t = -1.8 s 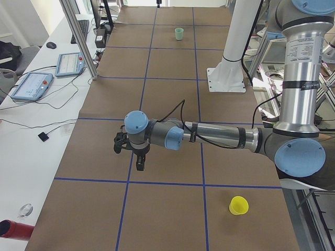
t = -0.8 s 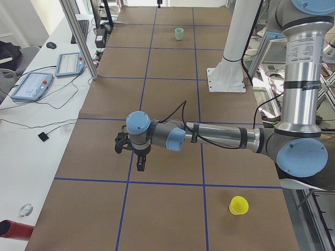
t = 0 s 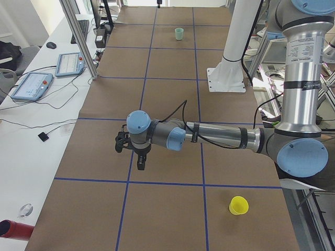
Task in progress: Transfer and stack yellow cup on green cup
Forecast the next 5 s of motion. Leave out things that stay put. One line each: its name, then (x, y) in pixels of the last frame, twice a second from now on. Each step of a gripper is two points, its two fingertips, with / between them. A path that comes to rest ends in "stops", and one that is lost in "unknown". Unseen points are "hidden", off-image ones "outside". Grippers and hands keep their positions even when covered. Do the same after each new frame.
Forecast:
robot's left gripper: (143, 166)/(145, 149) (144, 163)/(146, 146) (151, 168)/(148, 152) (157, 164)/(147, 152) (171, 168)/(157, 161) (196, 177)/(179, 176) (218, 180)/(201, 184) (232, 186)/(217, 194) (243, 189)/(230, 198) (247, 194)/(233, 204) (245, 190)/(231, 200)
robot's right gripper: (158, 10)/(160, 6) (158, 10)/(160, 7) (158, 11)/(160, 8) (159, 14)/(160, 11) (160, 17)/(160, 14) (160, 19)/(161, 16) (160, 21)/(161, 17) stops

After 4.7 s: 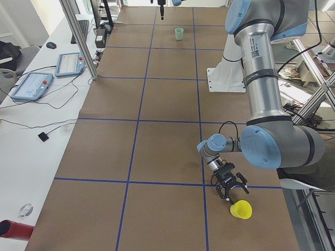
yellow cup: (241, 210) (241, 209) (240, 208) (239, 207) (239, 208) (239, 208) (239, 209) (240, 212) (237, 217) (229, 226) (209, 219)
robot's left gripper: (247, 193)/(233, 203) (246, 191)/(232, 200) (244, 194)/(230, 202) (244, 200)/(228, 208) (244, 203)/(228, 211) (243, 205)/(228, 213) (244, 207)/(229, 214) (244, 214)/(232, 219) (249, 218)/(236, 224) (241, 230)/(227, 234) (219, 227)/(205, 228)

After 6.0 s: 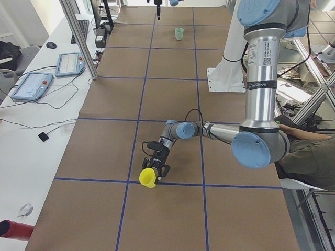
yellow cup: (148, 178) (141, 144) (135, 110) (133, 83) (142, 71) (150, 63) (160, 61) (162, 60) (163, 59) (164, 58) (165, 57)
robot's left gripper: (155, 185)/(145, 181) (132, 146)/(124, 140) (127, 112)/(124, 105) (134, 88)/(134, 81) (142, 77)/(145, 71) (150, 69)/(155, 65) (158, 67)/(164, 64) (159, 66)/(166, 63) (160, 65)/(167, 62) (161, 64)/(168, 61) (162, 62)/(170, 59)
robot's right gripper: (158, 22)/(158, 19) (154, 22)/(154, 19) (150, 22)/(150, 19) (145, 24)/(146, 21) (141, 30)/(142, 27) (145, 40)/(145, 37) (151, 46)/(152, 43) (157, 51)/(157, 48) (161, 53)/(161, 50) stops

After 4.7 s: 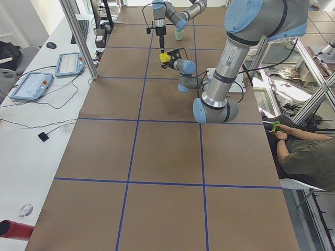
yellow cup: (165, 58) (166, 57) (166, 57) (167, 56) (167, 55) (167, 54) (165, 46) (162, 39) (165, 32) (171, 25) (176, 18)
robot's left gripper: (162, 63)/(169, 60) (163, 62)/(170, 59) (163, 62)/(170, 59) (163, 62)/(171, 59) (164, 62)/(171, 59) (164, 60)/(173, 56) (164, 59)/(174, 54) (164, 58)/(173, 53) (150, 65)/(159, 60) (137, 77)/(145, 71) (134, 79)/(142, 72)
robot's right gripper: (161, 54)/(161, 51) (162, 55)/(162, 52) (163, 55)/(163, 54) (163, 55)/(163, 54) (163, 55)/(163, 55) (164, 54)/(164, 54) (161, 49)/(161, 48) (159, 36)/(159, 36) (167, 23)/(167, 23) (174, 17)/(174, 17) (176, 16)/(176, 16)

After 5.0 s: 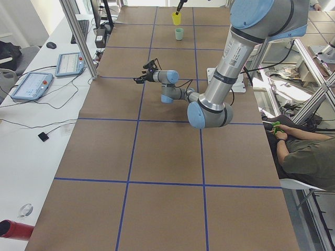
yellow cup: (176, 18) (178, 21) (178, 23) (178, 24) (178, 25) (179, 31) stops
robot's left gripper: (134, 79)/(142, 72) (134, 79)/(142, 73) (134, 80)/(142, 73) (134, 80)/(142, 73) (134, 80)/(142, 73) (134, 80)/(142, 73) (129, 84)/(136, 78) (110, 101)/(118, 94) (99, 118)/(106, 109) (94, 131)/(102, 119) (101, 162)/(109, 145)
robot's right gripper: (176, 17)/(176, 16) (177, 20)/(177, 20) (177, 21)/(177, 21) (177, 22)/(177, 22) (177, 23)/(177, 23) (177, 24)/(177, 22) (172, 22)/(174, 19) (161, 21)/(163, 17) (152, 15)/(153, 10) stops

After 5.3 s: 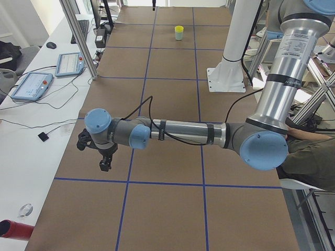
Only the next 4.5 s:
robot's left gripper: (114, 167)/(119, 149) (127, 168)/(131, 151) (131, 172)/(135, 154) (134, 172)/(138, 155) (137, 175)/(142, 157) stops
robot's right gripper: (153, 12)/(153, 8) (153, 11)/(153, 7) (155, 9)/(154, 4) (157, 8)/(157, 4) (159, 9)/(159, 4) stops

